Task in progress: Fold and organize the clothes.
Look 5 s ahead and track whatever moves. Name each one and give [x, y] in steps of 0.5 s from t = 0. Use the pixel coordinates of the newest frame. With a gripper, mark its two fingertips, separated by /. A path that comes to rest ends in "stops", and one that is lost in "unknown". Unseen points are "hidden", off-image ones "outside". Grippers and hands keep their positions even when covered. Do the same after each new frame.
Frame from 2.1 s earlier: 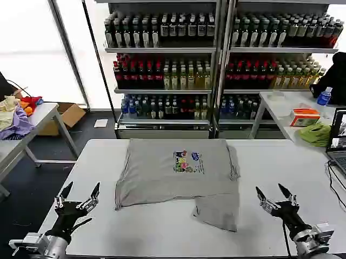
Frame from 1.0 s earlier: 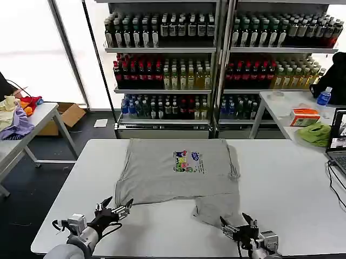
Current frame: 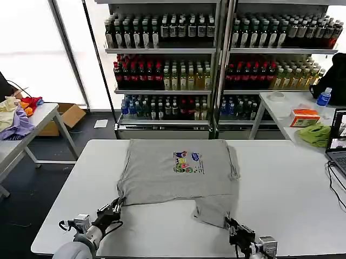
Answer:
gray printed polo shirt: [181, 176] [181, 178] [181, 182] [180, 185] [180, 181] [179, 173] stops
robot's left gripper: [124, 202]/[124, 202] [124, 205]/[124, 205] [119, 210]/[119, 210] [116, 215]/[117, 215] [119, 198]/[119, 198] [120, 178]/[120, 179] [110, 173]/[126, 173] [106, 178]/[123, 178] [113, 187]/[130, 187] [122, 188]/[122, 188] [122, 190]/[122, 190]
robot's right gripper: [225, 225]/[225, 225] [225, 229]/[225, 229] [229, 242]/[229, 242] [229, 229]/[229, 229] [231, 190]/[231, 190] [224, 169]/[224, 169] [211, 169]/[228, 167] [225, 173]/[244, 171] [225, 185]/[243, 183] [230, 191]/[230, 191] [232, 194]/[232, 194]

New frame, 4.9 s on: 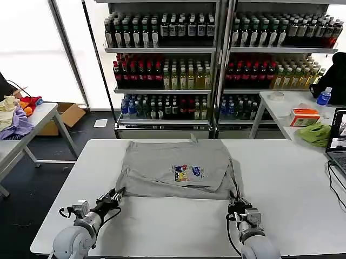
gray printed polo shirt: [179, 170] [180, 174] [179, 185] [174, 197] stops
robot's left gripper: [122, 189]/[122, 189] [121, 196]/[121, 196] [114, 208]/[114, 208] [93, 224]/[112, 223] [80, 222]/[101, 220] [86, 195]/[105, 195] [105, 174]/[120, 176] [113, 165]/[127, 167] [116, 165]/[129, 167] [123, 169]/[123, 169] [126, 169]/[126, 169]
robot's right gripper: [232, 193]/[232, 193] [233, 200]/[233, 200] [235, 214]/[235, 214] [222, 226]/[242, 224] [227, 213]/[248, 210] [224, 178]/[241, 173] [210, 155]/[224, 151] [207, 152]/[220, 148] [208, 152]/[208, 152] [204, 153]/[204, 153] [205, 155]/[205, 155]

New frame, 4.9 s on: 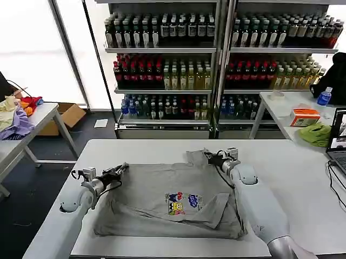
gray printed polo shirt: [172, 199] [172, 199] [172, 198] [171, 204] [170, 212] [172, 212] [172, 212] [173, 212] [174, 212] [170, 212] [147, 211]
robot's left gripper: [126, 170]/[126, 170] [123, 164]/[123, 164] [117, 161]/[117, 161] [115, 169]/[115, 169] [115, 187]/[115, 187] [103, 200]/[121, 203] [97, 200]/[116, 202] [103, 205]/[122, 205] [116, 210]/[117, 210] [120, 210]/[120, 210] [107, 208]/[107, 208]
robot's right gripper: [206, 155]/[206, 155] [205, 153]/[205, 153] [208, 149]/[208, 149] [220, 162]/[220, 162] [225, 189]/[225, 189] [225, 199]/[241, 197] [244, 183]/[264, 179] [248, 183]/[268, 178] [250, 184]/[270, 179] [250, 183]/[271, 179] [251, 178]/[271, 175]

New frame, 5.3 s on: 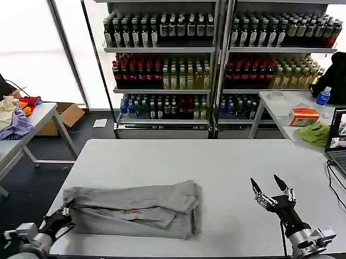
gray printed polo shirt: [133, 211] [135, 209] [138, 208] [139, 208] [139, 209] [139, 209] [139, 209] [139, 209] [137, 209] [131, 207] [125, 203]
robot's left gripper: [75, 200]/[75, 200] [53, 184]/[53, 184] [108, 173]/[108, 173] [149, 191]/[158, 191] [153, 193]/[170, 196] [128, 184]/[146, 186] [107, 193]/[124, 192] [116, 200]/[117, 199] [120, 201]/[120, 201] [96, 191]/[96, 191] [50, 173]/[50, 173]
robot's right gripper: [251, 177]/[271, 174] [252, 177]/[273, 175] [254, 182]/[274, 179] [254, 183]/[275, 180] [253, 183]/[274, 181] [252, 183]/[272, 180] [251, 183]/[272, 180] [252, 183]/[273, 181] [250, 182]/[271, 180] [251, 180]/[271, 177] [254, 179]/[274, 177]

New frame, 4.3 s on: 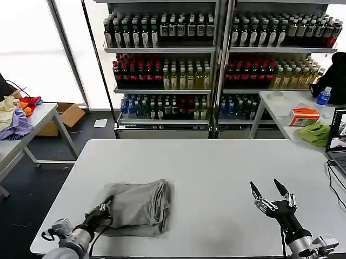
gray printed polo shirt: [134, 209] [127, 205] [121, 201] [126, 197] [156, 197] [160, 198] [160, 198] [165, 198] [177, 198] [189, 198] [194, 198]
robot's left gripper: [114, 197]/[114, 197] [61, 182]/[61, 182] [69, 171]/[69, 171] [149, 189]/[165, 188] [180, 178]/[197, 176] [147, 156]/[164, 154] [115, 159]/[132, 156] [110, 163]/[127, 159] [112, 169]/[128, 164] [112, 170]/[128, 165] [106, 174]/[123, 170]
robot's right gripper: [251, 181]/[271, 178] [253, 179]/[273, 177] [255, 181]/[275, 179] [252, 186]/[273, 184] [230, 193]/[249, 191] [197, 196]/[214, 194] [188, 201]/[188, 201] [193, 198]/[193, 198] [214, 192]/[231, 188] [222, 182]/[240, 177] [193, 183]/[210, 178]

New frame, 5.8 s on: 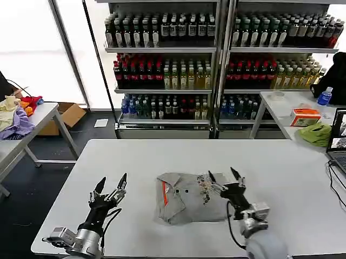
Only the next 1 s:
robot's right gripper: [207, 170]/[226, 167] [250, 173]/[269, 173] [256, 179]/[275, 178]

